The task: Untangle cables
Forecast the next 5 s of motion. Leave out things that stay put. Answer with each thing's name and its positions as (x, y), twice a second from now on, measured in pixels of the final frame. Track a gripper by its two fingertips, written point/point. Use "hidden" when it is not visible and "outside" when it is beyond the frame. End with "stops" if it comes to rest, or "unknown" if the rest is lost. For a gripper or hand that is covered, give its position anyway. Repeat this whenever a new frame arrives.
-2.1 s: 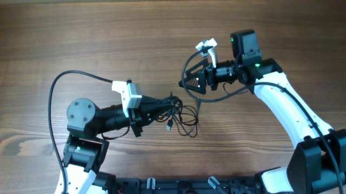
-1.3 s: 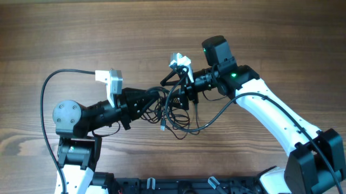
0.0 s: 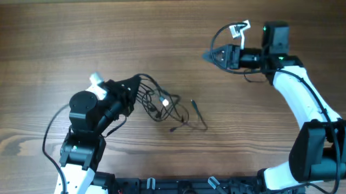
black cable with small plug: (169, 108) (161, 93) (155, 83) (149, 73) (144, 68) (147, 78) (164, 81) (168, 77) (165, 81) (163, 85) (163, 86)
thick black USB cable: (162, 102) (154, 91) (149, 81) (145, 72) (142, 67) (142, 77) (164, 84) (165, 78) (159, 79) (158, 81) (159, 83)
thin black USB cable: (164, 107) (158, 92) (152, 82) (147, 72) (143, 66) (142, 75) (161, 79) (164, 75) (163, 81) (161, 86) (162, 87)
robot's left gripper: (140, 78)/(140, 78) (130, 78)/(130, 78) (130, 71)/(130, 71) (128, 62)/(128, 62) (127, 55)/(127, 55) (116, 53)/(116, 53) (145, 71)/(145, 71) (133, 46)/(133, 46) (161, 72)/(161, 72) (157, 66)/(157, 66) (157, 66)/(157, 66)
robot's right gripper: (203, 56)/(209, 57) (179, 100)/(191, 91) (160, 104)/(183, 100) (157, 88)/(172, 112) (130, 83)/(136, 96) (170, 96)/(170, 96) (181, 83)/(181, 83) (219, 68)/(240, 70) (184, 88)/(201, 80) (175, 91)/(186, 80) (165, 85)/(169, 77)

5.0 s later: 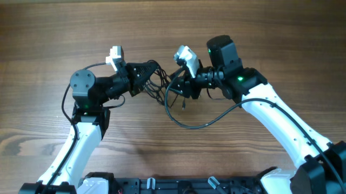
black cable with small plug: (163, 86) (164, 84) (182, 74) (199, 71) (175, 84) (177, 80) (180, 77) (180, 79) (182, 82) (194, 79) (211, 74)
thick black USB cable: (159, 83) (158, 83) (173, 80) (186, 76) (174, 80) (176, 78) (178, 77) (178, 75) (181, 79) (192, 82) (201, 86)
thin black USB cable: (162, 87) (161, 85) (178, 75) (194, 73) (171, 86) (173, 82) (175, 78) (178, 83) (180, 85) (190, 83) (198, 83)
robot's left gripper: (157, 66)/(157, 66) (158, 66)/(158, 66) (165, 74)/(165, 74) (165, 73)/(165, 73) (168, 70)/(168, 70) (156, 54)/(156, 53) (168, 56)/(168, 56) (173, 58)/(173, 58) (174, 59)/(174, 59) (183, 68)/(183, 68) (189, 90)/(189, 90)
robot's right gripper: (165, 85)/(169, 77) (166, 68)/(177, 66) (216, 51)/(228, 59) (253, 44)/(262, 51) (238, 54)/(253, 62) (193, 87)/(196, 77) (185, 58)/(206, 65) (222, 44)/(241, 48) (184, 76)/(186, 61) (185, 57)/(185, 57) (279, 19)/(279, 19)

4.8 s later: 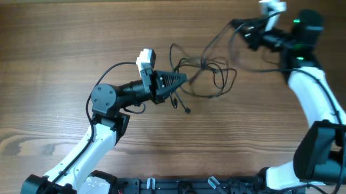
black cable with small plug: (207, 71) (218, 78) (221, 83) (197, 82) (196, 84) (200, 81) (225, 66) (281, 61) (322, 75) (341, 87) (341, 93)
thick black USB cable: (202, 81) (199, 93) (196, 103) (199, 102) (199, 102) (198, 101) (195, 96) (175, 93) (173, 94) (182, 89) (184, 88)
thin black USB cable: (200, 77) (195, 92) (191, 105) (191, 106) (191, 106) (191, 103) (189, 88) (167, 75) (164, 68) (172, 60) (174, 58)
robot's left gripper: (187, 79)/(187, 79) (188, 97)/(188, 97) (161, 88)/(170, 72) (147, 95)/(157, 76) (157, 123)/(172, 107) (156, 108)/(176, 100) (163, 104)/(163, 104) (130, 102)/(132, 100) (131, 98)/(133, 95) (146, 86)/(150, 83) (149, 86)/(154, 82)
robot's right gripper: (237, 21)/(237, 21) (336, 43)/(336, 43) (264, 29)/(275, 45) (197, 75)/(213, 69) (198, 76)/(198, 76) (197, 77)/(197, 77) outside outside outside outside outside

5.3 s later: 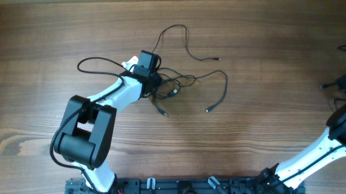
thick black USB cable: (184, 88) (184, 88) (184, 88) (184, 88) (184, 88) (183, 83) (182, 72) (176, 70) (183, 71) (190, 73) (231, 67)
thin black USB cable: (174, 58) (174, 58) (173, 58) (173, 58) (173, 58) (170, 60) (166, 66) (171, 72) (181, 76) (186, 91) (178, 95)
robot's left gripper: (149, 86)/(155, 82) (148, 87)/(167, 73) (127, 87)/(146, 69) (95, 115)/(109, 90) (95, 115)/(109, 90) (96, 115)/(110, 90) (112, 115)/(125, 91) (145, 89)/(158, 68) (146, 82)/(151, 56) (182, 87)/(185, 78) (140, 111)/(140, 111)
robot's right gripper: outside outside (251, 39)/(273, 47) (174, 94)/(182, 79) (168, 107)/(171, 97) (168, 100)/(168, 100) (158, 45)/(158, 45) (163, 42)/(163, 41) (188, 49)/(188, 48) (187, 59)/(187, 59) outside

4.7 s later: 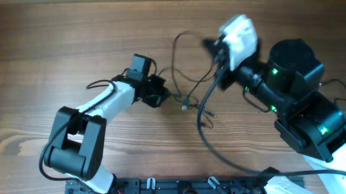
thick black USB cable: (192, 73) (257, 64) (281, 26) (297, 11) (315, 31) (304, 32) (304, 35) (304, 37) stops
thin black USB cable: (187, 96) (172, 94) (178, 90) (184, 91) (188, 91) (188, 91) (193, 92) (197, 92) (205, 92) (213, 91) (220, 92)
robot's left gripper: (172, 94)/(172, 94) (133, 115)/(134, 115) (130, 118)/(130, 118) (137, 117)/(137, 117) (142, 115)/(142, 115) (143, 115)/(144, 115) (155, 112)/(155, 112) (158, 109)/(158, 109) (164, 105)/(164, 105) (176, 97)/(177, 97) (189, 86)/(196, 82)
robot's right gripper: (206, 39)/(207, 39) outside outside outside outside (342, 22)/(345, 23) outside (322, 24)/(332, 42) (316, 20)/(317, 42) (338, 15)/outside (257, 49)/(273, 68)

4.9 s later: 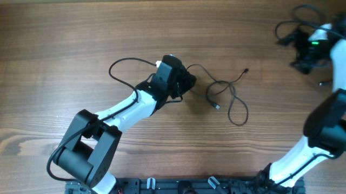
thin black USB cable: (221, 92) (219, 94) (217, 96) (218, 96) (233, 67) (249, 37) (244, 37) (239, 38) stops
robot's left gripper: (194, 80)/(196, 78) (148, 93)/(163, 75) (145, 96)/(161, 78) stops
robot's right gripper: (278, 43)/(291, 63) (225, 66)/(247, 82) (217, 72)/(230, 92) (223, 80)/(230, 94) (232, 58)/(232, 58) (237, 15)/(237, 15) (232, 39)/(235, 36) (230, 21)/(253, 10) (268, 43)/(308, 35) (279, 145)/(317, 141) (265, 95)/(295, 98)

